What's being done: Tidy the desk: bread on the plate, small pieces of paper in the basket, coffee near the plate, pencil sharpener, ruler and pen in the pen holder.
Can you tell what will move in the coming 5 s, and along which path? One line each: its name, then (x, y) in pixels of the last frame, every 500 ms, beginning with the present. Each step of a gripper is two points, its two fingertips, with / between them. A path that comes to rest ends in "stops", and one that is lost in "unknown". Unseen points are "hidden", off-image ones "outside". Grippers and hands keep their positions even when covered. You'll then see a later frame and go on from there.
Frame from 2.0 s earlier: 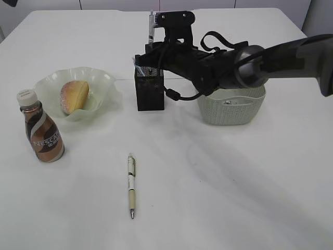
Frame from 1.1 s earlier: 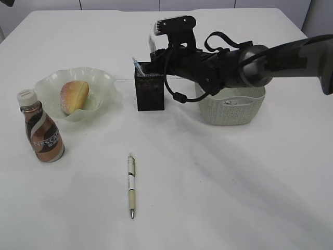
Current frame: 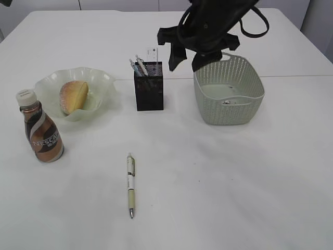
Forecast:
cream and white pen: (131, 185) (131, 185) (131, 185) (131, 185) (131, 185) (131, 185) (131, 185) (131, 185) (131, 185) (134, 184) (140, 177)
robot's right gripper: (171, 66)/(191, 67) (150, 104)/(173, 103) (122, 147)/(147, 147) (110, 173)/(134, 172) (108, 170)/(131, 168) (114, 172)/(136, 169) (115, 176)/(137, 173) (116, 178)/(138, 175) (123, 176)/(136, 174) (128, 175)/(132, 174) (130, 166)/(134, 165)

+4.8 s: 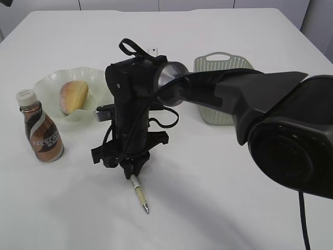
cream and white pen: (135, 183) (147, 169) (159, 155) (163, 129) (162, 74) (165, 21) (160, 24) (150, 41) (154, 44) (155, 46) (155, 56)
robot's left gripper: outside outside outside outside outside outside outside/(18, 8) outside/(14, 11) stops
robot's right gripper: (128, 175)/(132, 173) (128, 148)/(132, 146) (139, 140)/(143, 138) (176, 155)/(181, 152) (157, 44)/(162, 42) (164, 8)/(169, 6) (153, 19)/(157, 18) (145, 31)/(149, 30) (152, 38)/(155, 37) (152, 40)/(155, 39) (151, 47)/(156, 46)

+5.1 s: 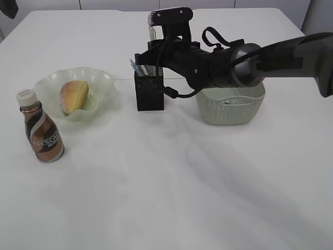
cream and white pen: (155, 58) (149, 77) stops
robot's left gripper: outside/(13, 11) outside/(9, 10) outside/(3, 9) outside outside stops
robot's right gripper: (150, 47)/(157, 46) (145, 60)/(160, 58) (150, 60)/(167, 56) (199, 69)/(216, 62) (169, 38)/(204, 42) outside/(223, 0) outside stops

